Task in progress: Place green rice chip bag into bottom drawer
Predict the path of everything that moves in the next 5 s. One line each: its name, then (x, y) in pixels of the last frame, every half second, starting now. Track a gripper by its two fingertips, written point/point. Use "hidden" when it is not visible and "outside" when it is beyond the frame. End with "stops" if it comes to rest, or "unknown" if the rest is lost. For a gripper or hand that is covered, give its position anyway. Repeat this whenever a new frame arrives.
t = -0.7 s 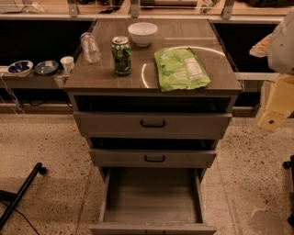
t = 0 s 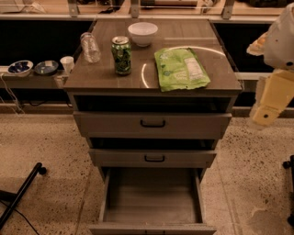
green rice chip bag: (181, 69) (181, 69) (181, 69) (181, 69) (180, 70) (178, 70) (175, 70) (175, 69) (173, 64) (163, 65) (157, 86)
robot gripper: (255, 127)/(251, 117) (222, 101)/(219, 93) (188, 75)/(187, 68) (169, 73)/(169, 66) (163, 76)/(163, 67) (158, 78)/(160, 70) (158, 78)/(159, 74) (160, 76)/(161, 72) (166, 68)/(166, 64) (157, 73)/(157, 68) (151, 94)/(152, 89)

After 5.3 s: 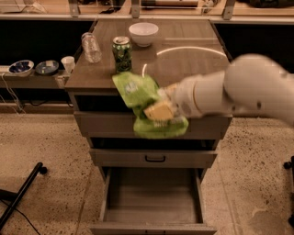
green rice chip bag: (150, 106) (159, 135) (161, 139) (167, 145) (171, 145) (179, 162) (178, 178) (175, 193) (173, 209) (170, 210) (166, 205)
robot gripper: (146, 113)/(147, 108) (156, 142)/(157, 138) (157, 145)/(158, 141) (165, 153)/(166, 150) (170, 153)/(171, 150) (178, 170)/(179, 167) (177, 186)/(179, 183) (175, 201)/(176, 197) (173, 216)/(173, 211) (169, 215)/(170, 211) (164, 209)/(166, 206)

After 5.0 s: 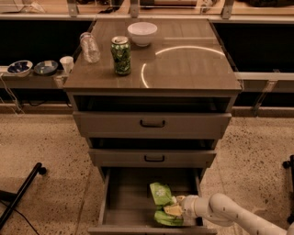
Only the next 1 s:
robot gripper: (164, 209)/(166, 206) (164, 209)/(167, 203) (164, 209)/(172, 196)

